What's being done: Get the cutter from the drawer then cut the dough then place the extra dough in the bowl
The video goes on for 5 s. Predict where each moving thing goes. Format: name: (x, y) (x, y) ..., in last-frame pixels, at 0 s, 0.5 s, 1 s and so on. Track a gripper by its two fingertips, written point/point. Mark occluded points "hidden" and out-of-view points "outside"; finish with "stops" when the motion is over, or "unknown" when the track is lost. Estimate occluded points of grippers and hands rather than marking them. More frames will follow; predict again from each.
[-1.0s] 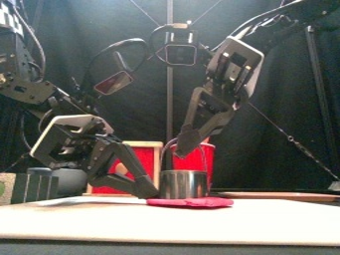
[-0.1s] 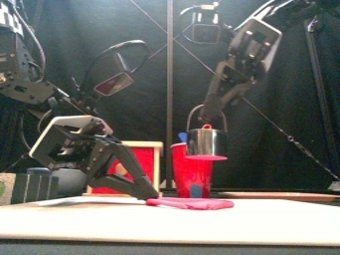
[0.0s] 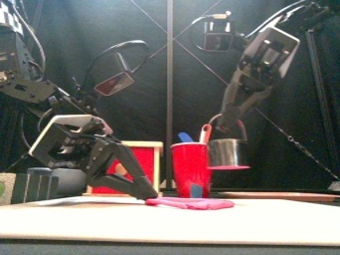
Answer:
metal cutter with handle: (228, 146) (269, 177) (273, 181) stops
pink dough: (190, 203) (174, 201) (171, 203) (171, 203) (171, 203) (171, 203) (171, 203) (171, 203) (171, 203) (171, 203) (174, 150)
robot's left gripper: (162, 192)/(157, 198) (152, 174)/(147, 177) (151, 165)/(146, 167) (164, 160)/(160, 163) (172, 164)/(163, 170) (177, 184)/(170, 191) (176, 187)/(170, 194) (170, 194)/(163, 199) (168, 195)/(163, 199) (169, 193)/(164, 197) (182, 114)/(180, 108)
robot's right gripper: (217, 119)/(216, 123) (257, 149)/(253, 152) (258, 143)/(248, 151) (251, 137)/(242, 146) (251, 141)/(242, 150) (252, 147)/(242, 154) stops

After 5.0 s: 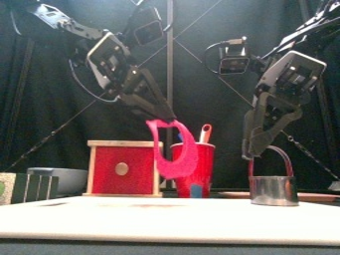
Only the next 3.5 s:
pink dough: (174, 150) (132, 113) (97, 107) (82, 130) (66, 152) hidden hidden hidden
robot's left gripper: (182, 114)/(180, 108) (135, 85)/(135, 80) (99, 84)/(99, 80) (86, 109)/(87, 107) (73, 129)/(74, 128) (71, 133)/(76, 128) (89, 101)/(91, 94) (106, 89)/(103, 82)
robot's right gripper: (251, 148)/(242, 155) (251, 151)/(242, 157) (241, 144)/(232, 150) (215, 119)/(208, 127) (193, 104)/(189, 114) (191, 103)/(187, 113) (184, 97)/(181, 108) (182, 82)/(179, 97)

